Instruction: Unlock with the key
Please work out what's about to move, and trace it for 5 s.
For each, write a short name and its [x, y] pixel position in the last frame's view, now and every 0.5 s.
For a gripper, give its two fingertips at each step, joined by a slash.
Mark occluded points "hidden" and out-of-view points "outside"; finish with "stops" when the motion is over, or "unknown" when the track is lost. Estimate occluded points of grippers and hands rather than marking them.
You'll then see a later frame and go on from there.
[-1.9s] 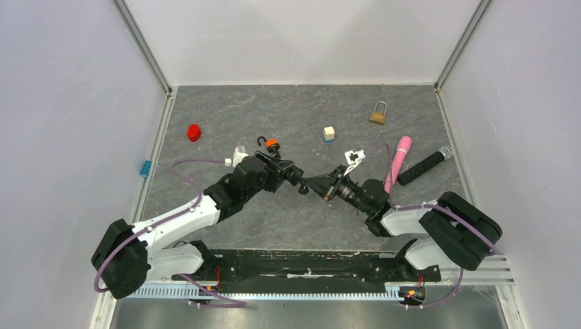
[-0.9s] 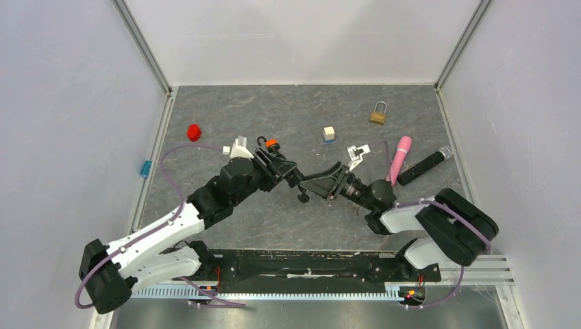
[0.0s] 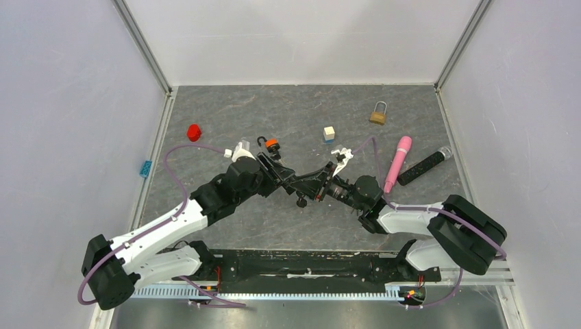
black padlock: [285, 181] [286, 183] [287, 183] [287, 184] [287, 186] [288, 190] [288, 193] [285, 194] [284, 194] stops
bunch of black-headed keys: [300, 200] [300, 200] [298, 201] [291, 205] [289, 207] [292, 210] [293, 213] [291, 215] stops
robot's left gripper: [284, 179]/[293, 171] [277, 174]/[286, 165] [278, 173]/[285, 167] [296, 167]/[303, 159] [300, 167]/[305, 162] [283, 171]/[299, 163] [283, 183]/[301, 176] [292, 184]/[304, 179] [282, 178]/[299, 173] [283, 184]/[297, 180] [289, 178]/[290, 178]
robot's right gripper: [292, 181]/[294, 179] [291, 184]/[293, 182] [291, 187]/[293, 185] [288, 190]/[289, 188] [288, 190]/[289, 188] [290, 195]/[292, 192] [289, 199]/[291, 196] [286, 199]/[288, 196] stops

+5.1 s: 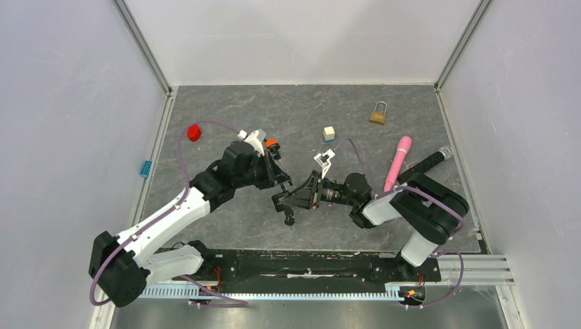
black padlock: [281, 198] [272, 202] [255, 187] [252, 176] [249, 167] [246, 158] stops
bunch of black-headed keys: [289, 217] [283, 221] [273, 205] [270, 191] [264, 183] [259, 176] stops
brass padlock: [379, 114] [379, 114] [379, 114] [379, 114] [379, 114] [379, 114] hidden hidden hidden hidden [319, 195]
robot's left gripper: [288, 178]/[289, 178] [270, 187]/[271, 187] [250, 174]/[251, 173] [248, 160]/[249, 159] [239, 142]/[246, 136] [214, 129]/[234, 117] [209, 139]/[234, 130] [203, 154]/[228, 146] [201, 154]/[227, 145] [197, 153]/[223, 144] [195, 153]/[221, 143]
robot's right gripper: [283, 200]/[284, 197] [290, 196]/[295, 190] [297, 195]/[308, 186] [299, 196]/[311, 185] [308, 195]/[322, 183] [330, 161]/[353, 155] [367, 122]/[392, 126] [368, 118]/[389, 121] [379, 119]/[385, 121] [363, 160]/[376, 161] [318, 203]/[330, 198]

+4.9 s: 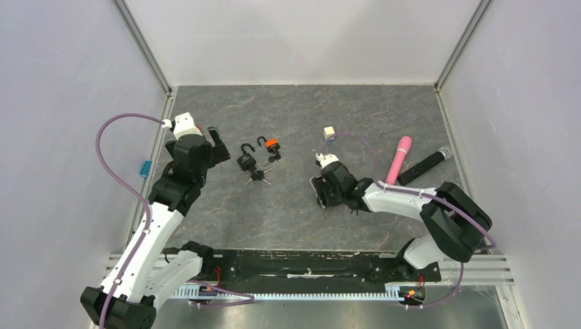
small silver keys: [355, 208] [355, 208] [355, 208] [356, 215] [357, 223] [352, 224] [343, 221] [334, 218] [323, 215] [316, 210] [312, 201]
robot's left gripper: [195, 153]/[221, 143] [196, 154]/[222, 144] [196, 154]/[222, 145] [197, 154]/[223, 146] [198, 155]/[224, 146] [198, 155]/[224, 146] [199, 155]/[224, 146] [215, 156]/[239, 150] [253, 176]/[272, 169] [272, 182]/[289, 176] [289, 188]/[303, 183]
robot's right gripper: [321, 200]/[333, 195] [316, 199]/[335, 187] [353, 194]/[356, 192] [359, 209]/[361, 208] [355, 217]/[367, 211] [351, 227]/[362, 219] [353, 228]/[355, 227] [341, 218]/[341, 218] [327, 213]/[327, 213] [319, 208]/[319, 208] [316, 199]/[316, 199]

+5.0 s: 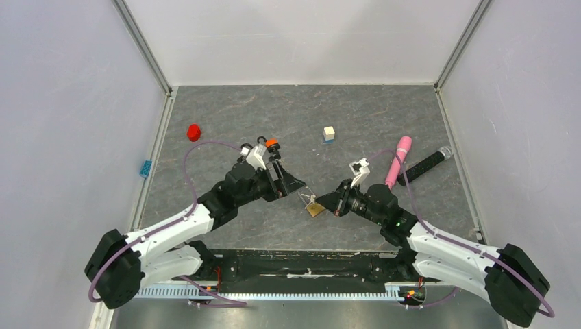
small silver keys: [311, 200] [312, 197] [312, 196] [303, 184] [315, 192] [318, 194] [318, 193] [318, 192] [330, 184] [341, 186] [341, 190]
robot's left gripper: [290, 188]/[304, 183] [303, 193]/[310, 190] [309, 189]/[309, 189] [302, 174]/[302, 174] [314, 184]/[314, 184] [320, 185]/[320, 185] [320, 186]/[320, 186] [317, 174]/[320, 180] [289, 172]/[310, 170] [292, 198]/[316, 192] [297, 209]/[320, 200]
robot's right gripper: [316, 199]/[316, 199] [317, 196]/[317, 196] [317, 197]/[317, 197] [325, 186]/[330, 181] [320, 190]/[321, 181] [320, 193]/[320, 190] [320, 192]/[320, 192] [320, 192]/[320, 191] [331, 184]/[331, 184] [343, 187]/[343, 187] [342, 192]/[342, 192]

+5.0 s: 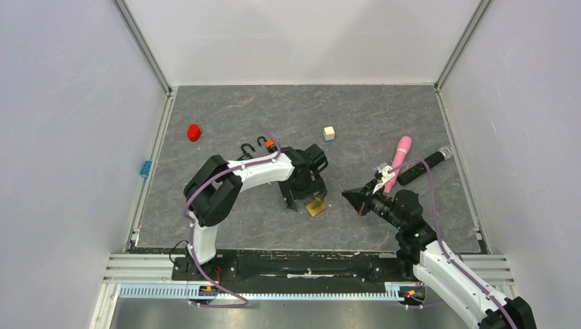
brass padlock: [312, 202] [312, 202] [312, 202] [300, 197] [296, 182] [298, 176] [306, 174] [307, 175] stops
small silver keys: [341, 191] [341, 192] [341, 192] [338, 196] [330, 200] [319, 204] [315, 198] [316, 193] stops
robot's left gripper: [298, 209]/[321, 200] [304, 212]/[326, 201] [304, 212]/[323, 204] [300, 208]/[314, 201] [290, 191]/[302, 181] [293, 183]/[305, 172] [302, 180]/[314, 169] [303, 181]/[315, 171] stops
robot's right gripper: [342, 192]/[342, 192] [342, 193]/[342, 193] [342, 194]/[342, 194] [341, 196]/[341, 196] [333, 201]/[333, 201] [322, 204]/[322, 204] [317, 198]/[317, 198] [318, 193]/[318, 193] stops

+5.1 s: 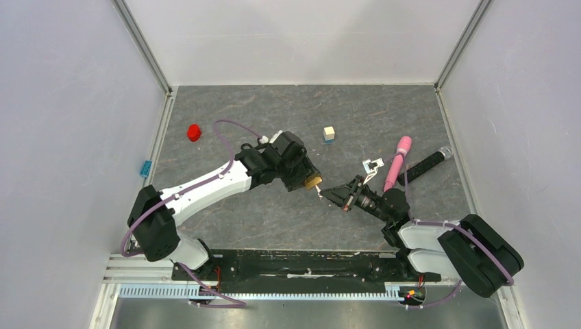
brass padlock: [310, 178] [313, 179] [316, 177] [313, 169] [311, 169] [301, 172] [296, 176] [302, 181] [308, 185] [309, 181] [303, 175]
small silver keys: [320, 193] [322, 192] [324, 187] [323, 186] [321, 191] hidden hidden hidden [298, 208] hidden hidden
robot's left gripper: [306, 183]/[319, 174] [310, 185]/[324, 177] [313, 182]/[326, 173] [313, 178]/[324, 171] [309, 178]/[322, 173] [289, 173]/[305, 174] [285, 181]/[300, 189] [291, 185]/[304, 195] [301, 190]/[312, 200] [301, 185]/[312, 196] [286, 176]/[301, 184]
robot's right gripper: [321, 191]/[321, 191] [322, 190]/[322, 190] [324, 184]/[324, 184] [321, 183]/[321, 183] [319, 184]/[318, 188] [324, 189]/[324, 190] [318, 169]/[329, 160] [315, 167]/[325, 158] [310, 170]/[314, 159] [311, 165]/[311, 165] [318, 166]/[318, 166]

